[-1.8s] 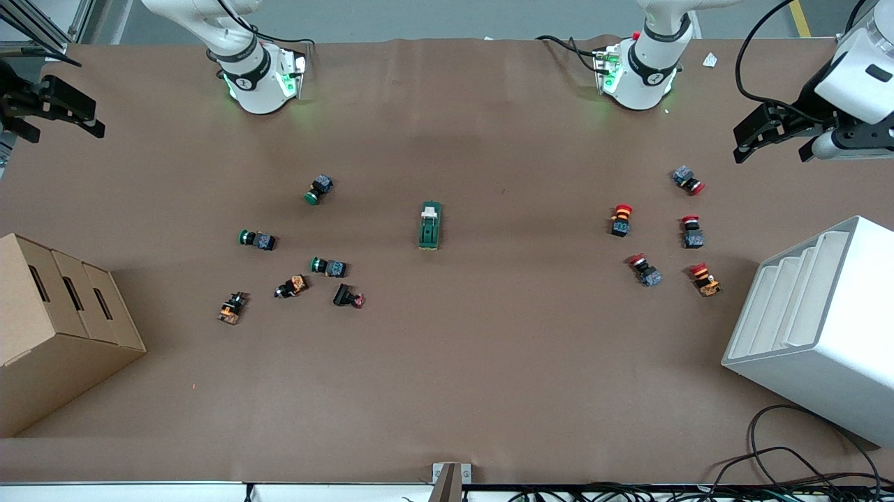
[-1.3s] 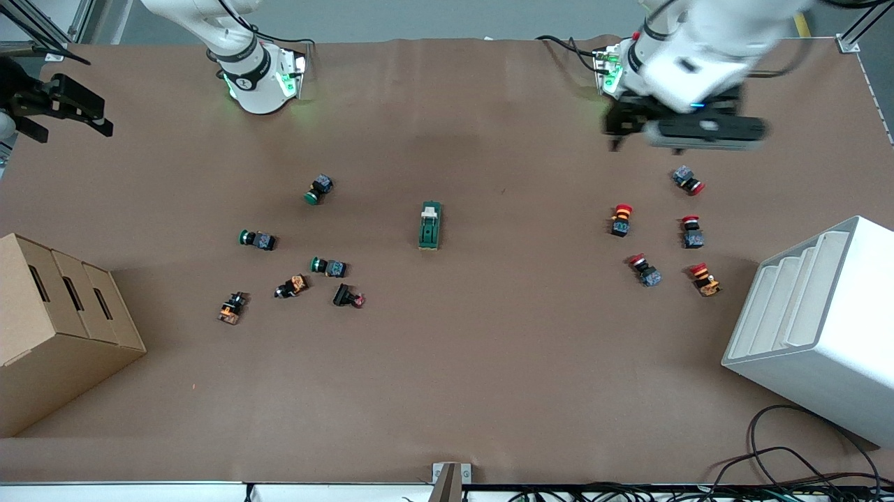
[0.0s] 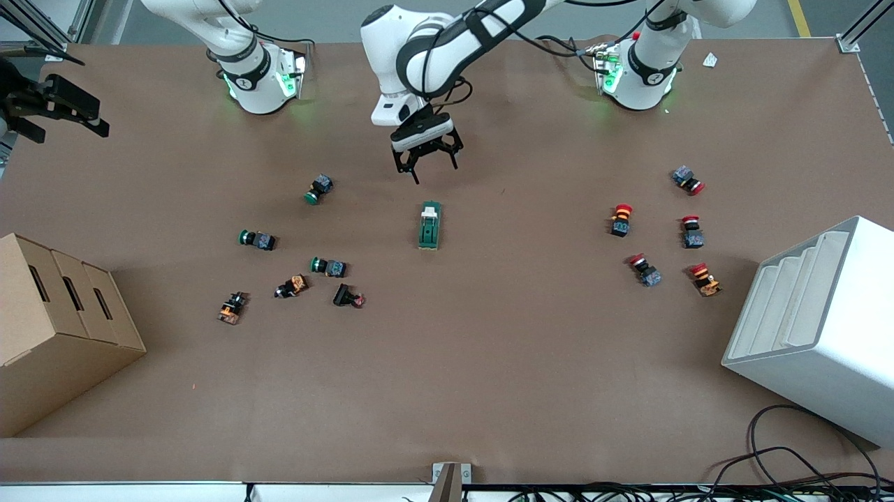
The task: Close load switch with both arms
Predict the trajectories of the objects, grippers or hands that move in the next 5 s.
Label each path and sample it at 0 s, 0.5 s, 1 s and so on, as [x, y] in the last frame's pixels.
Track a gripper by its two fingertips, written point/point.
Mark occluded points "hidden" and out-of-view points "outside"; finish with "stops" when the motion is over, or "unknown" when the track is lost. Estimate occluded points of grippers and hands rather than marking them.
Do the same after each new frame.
robot's left gripper: [418, 183]/[453, 169] [424, 192]/[458, 183] [417, 195]/[452, 190] [421, 198]/[455, 194] [424, 205]/[458, 202] [421, 208]/[455, 204] stops
robot's right gripper: [47, 137]/[106, 132] [49, 146]/[108, 140] [86, 216]/[136, 215] [149, 210]/[192, 222] [243, 196]/[282, 219] [353, 164]/[383, 194] [400, 161]/[424, 191] [409, 186]/[429, 215] [417, 202]/[436, 229] [425, 205]/[444, 230] [425, 211]/[444, 236]

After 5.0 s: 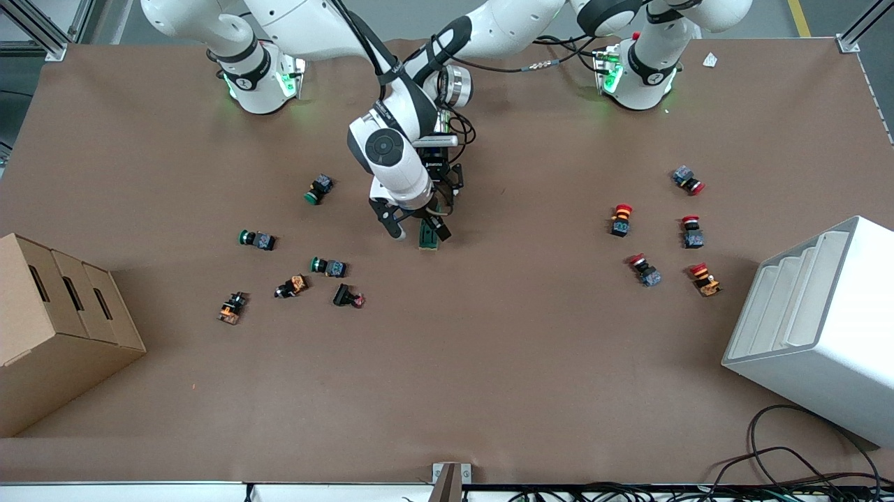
robot's left gripper: [418, 207]/[451, 207] [418, 207]/[452, 207] [418, 207]/[452, 207] [419, 207]/[452, 207] [420, 207]/[454, 206] [421, 208]/[455, 206] [422, 208]/[456, 206] [422, 208]/[456, 206] [423, 212]/[457, 208] [411, 208]/[445, 198] [410, 197]/[447, 183]
robot's right gripper: [425, 211]/[444, 236] [423, 224]/[441, 251] [423, 234]/[439, 262] [423, 236]/[439, 263] [423, 244]/[439, 272] [419, 251]/[434, 279] [381, 244]/[403, 273] [258, 200]/[296, 224] [145, 197]/[194, 207] [59, 211]/[114, 214] [38, 228]/[95, 233]

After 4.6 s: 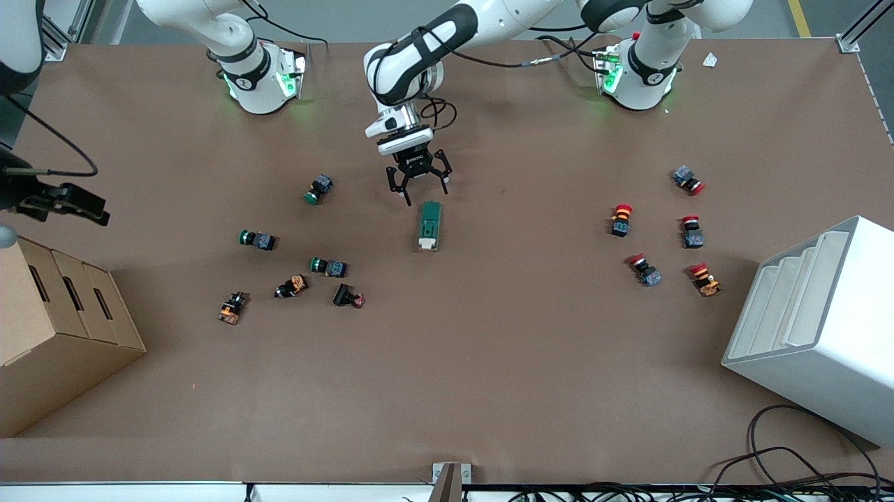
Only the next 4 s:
robot's left gripper: [411, 207]/[445, 195] [413, 191]/[451, 177] [461, 193]/[509, 181] [589, 203]/[646, 187] [663, 224]/[724, 206] [734, 218]/[795, 206] [783, 183]/[845, 177] [759, 151]/[820, 151] [751, 153]/[812, 154]
robot's right gripper: [47, 217]/[104, 221] [43, 222]/[101, 226] [50, 208]/[108, 212] [55, 207]/[109, 209] [44, 192]/[101, 193] [26, 180]/[85, 182] [22, 177]/[82, 179] [29, 175]/[87, 177] [26, 156]/[85, 157]

